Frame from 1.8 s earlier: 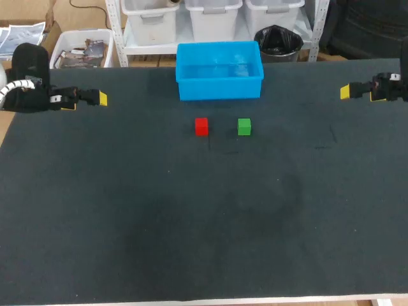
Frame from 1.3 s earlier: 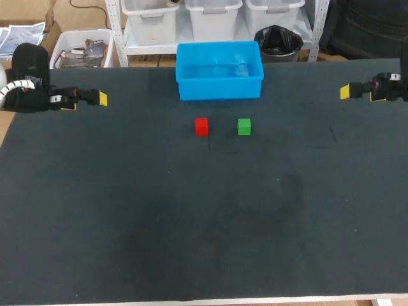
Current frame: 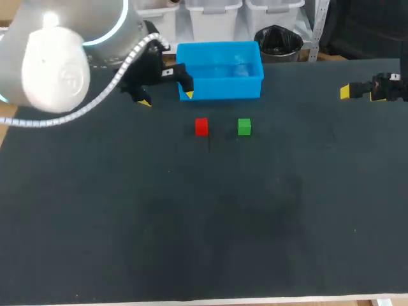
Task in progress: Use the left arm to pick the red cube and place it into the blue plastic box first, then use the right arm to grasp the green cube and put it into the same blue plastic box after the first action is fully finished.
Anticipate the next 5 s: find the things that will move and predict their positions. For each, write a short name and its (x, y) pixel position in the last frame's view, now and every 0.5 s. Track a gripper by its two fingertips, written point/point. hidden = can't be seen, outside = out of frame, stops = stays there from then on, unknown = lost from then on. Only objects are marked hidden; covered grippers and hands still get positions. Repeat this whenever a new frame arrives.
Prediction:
red cube: (201, 127) (201, 127) (201, 127) (201, 127) (201, 127) (201, 127) (201, 127) (201, 127) (199, 115) (196, 76) (195, 60)
robot's left gripper: (149, 102)/(187, 96) (151, 104)/(190, 100) (169, 107)/(207, 104) (175, 115)/(211, 113) (175, 122)/(211, 118) (175, 121)/(211, 118) (179, 133)/(213, 130) (181, 134)/(213, 132) (190, 130)/(202, 129) (188, 83)/(201, 82) (186, 69)/(199, 68)

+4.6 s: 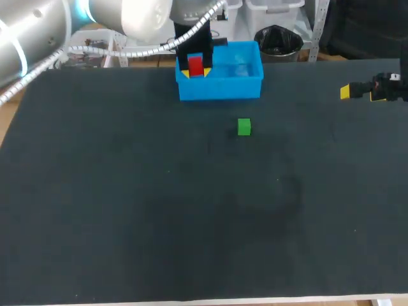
red cube: (196, 66) (195, 59) (192, 48) (191, 41) (193, 45) (216, 73) (221, 80) stops
robot's left gripper: (188, 75)/(201, 74) (187, 67)/(200, 66) (182, 50)/(194, 45) (188, 51)/(198, 45) (192, 55)/(202, 50) (183, 40)/(212, 24) (172, 29)/(204, 13) (170, 32)/(203, 18) (134, 23)/(164, 19) (124, 25)/(144, 25) (120, 55)/(126, 62)

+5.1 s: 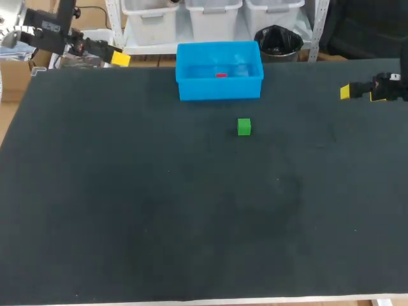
robot's left gripper: (122, 55)/(128, 62) (131, 63)/(139, 71) (131, 76)/(139, 85) (128, 80)/(137, 90) stops
robot's right gripper: (344, 96)/(371, 98) (344, 96)/(371, 98) (344, 96)/(371, 98) (344, 96)/(371, 98) (344, 96)/(371, 98) (334, 102)/(362, 103) (310, 96)/(341, 94) (284, 94)/(317, 90) (266, 97)/(301, 92) (258, 101)/(294, 94) (249, 99)/(284, 91)

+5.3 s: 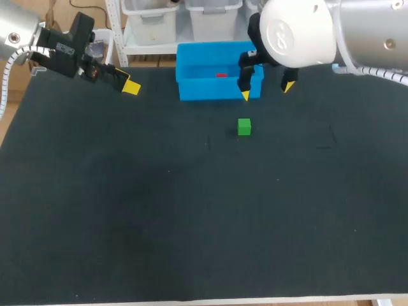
green cube: (244, 127) (244, 127) (244, 127) (244, 127) (244, 127) (244, 127) (244, 127) (247, 126) (262, 112) (285, 85) (295, 66)
robot's right gripper: (249, 98)/(284, 91) (248, 102)/(283, 95) (235, 108)/(269, 101) (230, 120)/(263, 113) (233, 129)/(266, 123) (229, 134)/(262, 127) (228, 136)/(260, 130) (240, 134)/(251, 131) (254, 122)/(265, 119) (281, 91)/(293, 88) (292, 69)/(304, 65)

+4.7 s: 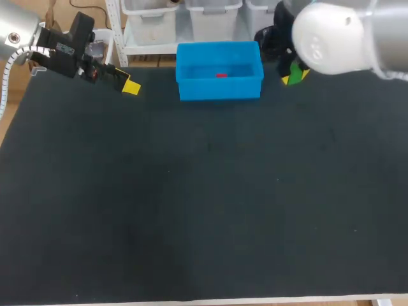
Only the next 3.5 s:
green cube: (295, 74) (296, 61) (297, 48) (290, 41) (282, 35) (272, 31) (260, 33) (252, 42)
robot's right gripper: (288, 82)/(300, 78) (294, 63)/(305, 59) (292, 52)/(303, 48) (283, 45)/(292, 41) (276, 39)/(284, 35) (266, 35)/(273, 32) (254, 37)/(261, 33) (247, 47)/(254, 43)

